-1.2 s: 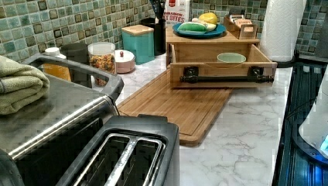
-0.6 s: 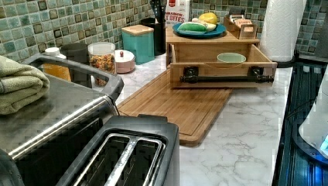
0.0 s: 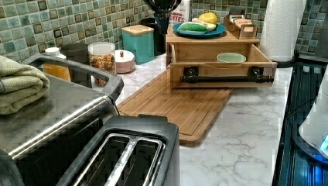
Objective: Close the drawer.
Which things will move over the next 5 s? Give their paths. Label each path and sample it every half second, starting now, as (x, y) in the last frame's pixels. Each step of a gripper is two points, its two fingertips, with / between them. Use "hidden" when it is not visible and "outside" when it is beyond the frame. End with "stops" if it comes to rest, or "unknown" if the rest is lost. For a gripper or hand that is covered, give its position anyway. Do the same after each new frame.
wooden drawer with black handle: (218, 65) (218, 65) (218, 65) (218, 65) (218, 65) (218, 65) (218, 64) (217, 62) (216, 60) (213, 55) (211, 51)
black robot gripper: (162, 34)/(165, 33) (162, 37)/(166, 37) (168, 52)/(171, 51) (182, 75)/(185, 74) (201, 85)/(205, 85) (220, 89)/(223, 89) (226, 88)/(229, 87) (224, 85)/(228, 84) (223, 81)/(227, 81) (220, 73)/(223, 72) (216, 67)/(219, 66)

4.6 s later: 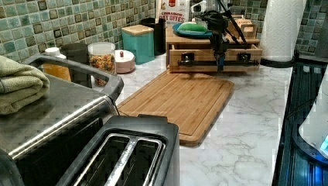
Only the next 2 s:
black robot gripper: (219, 71)/(222, 71) (216, 67)/(219, 66) (215, 66)/(218, 65) stops

